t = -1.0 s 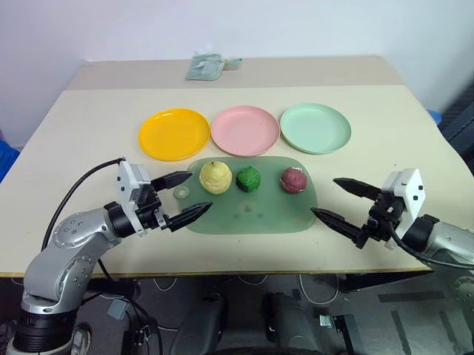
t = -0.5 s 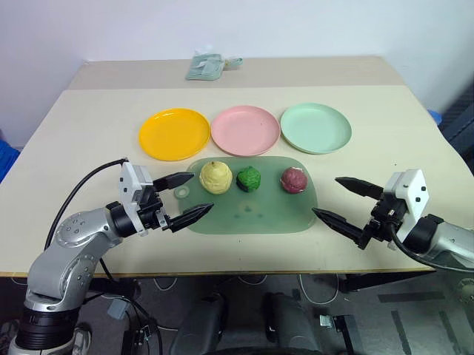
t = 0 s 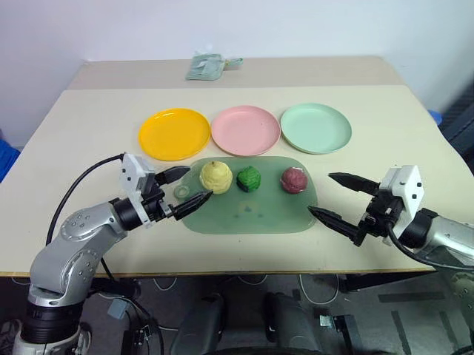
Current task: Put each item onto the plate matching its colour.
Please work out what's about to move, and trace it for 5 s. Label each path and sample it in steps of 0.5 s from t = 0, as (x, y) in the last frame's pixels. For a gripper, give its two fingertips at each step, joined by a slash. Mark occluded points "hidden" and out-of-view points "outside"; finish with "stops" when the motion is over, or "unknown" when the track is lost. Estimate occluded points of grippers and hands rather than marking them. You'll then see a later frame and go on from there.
pale yellow pear-shaped item: (216, 177) (215, 175) (214, 169) (216, 165) (218, 162) (218, 155) (218, 149) (191, 138) (170, 141) stops
left gripper: (190, 168)/(213, 191) (196, 161)/(217, 175) (199, 159)/(213, 167) (195, 150)/(212, 159) (190, 143)/(215, 157) (197, 143)/(217, 153) (205, 143)/(218, 150) (178, 137)/(192, 139) (159, 136)/(182, 132) (177, 134)/(203, 141) (199, 145)/(221, 166)
right gripper: (328, 175)/(307, 206) (309, 174)/(292, 212) (309, 172)/(292, 211) (314, 176)/(297, 213) (317, 177)/(300, 214) (319, 174)/(300, 210) (321, 171)/(300, 207) (318, 167)/(298, 205) (318, 166)/(298, 202) (316, 167)/(296, 203) (305, 165)/(286, 200)

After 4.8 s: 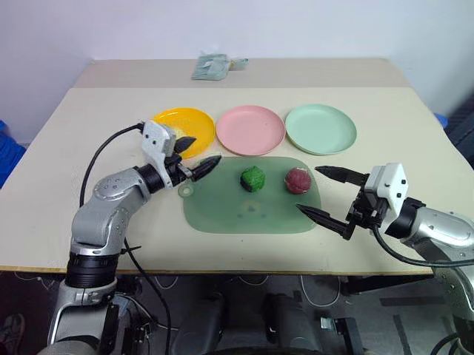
pale yellow pear-shaped item: (172, 141) (161, 144) (164, 143) (164, 143) (164, 143) (160, 144) (157, 145) (161, 143) (160, 144) (158, 145) (154, 145)
green round vegetable: (252, 179) (242, 179) (247, 179) (246, 178) (278, 140) (303, 122) (314, 133) (319, 137) (318, 136) (316, 136) (313, 135)
purple-red round vegetable: (297, 180) (287, 179) hidden (295, 176) (295, 177) (292, 177) (289, 176) (293, 177) (294, 176) (270, 143) (250, 130)
left gripper: (196, 138)/(221, 155) (203, 154)/(220, 181) (184, 184)/(196, 218) (187, 186)/(200, 219) (187, 179)/(204, 210) (184, 174)/(204, 203) (185, 172)/(205, 200) (191, 173)/(210, 202) (193, 179)/(211, 207) (192, 177)/(212, 205) (183, 175)/(207, 200)
right gripper: (315, 168)/(295, 204) (290, 160)/(272, 194) (257, 163)/(238, 187) (253, 171)/(236, 185) (286, 135)/(266, 145) (310, 118)/(289, 127) (314, 132)/(297, 146) (307, 153)/(290, 169) (301, 166)/(283, 180) (278, 136)/(259, 150) (256, 119)/(236, 132)

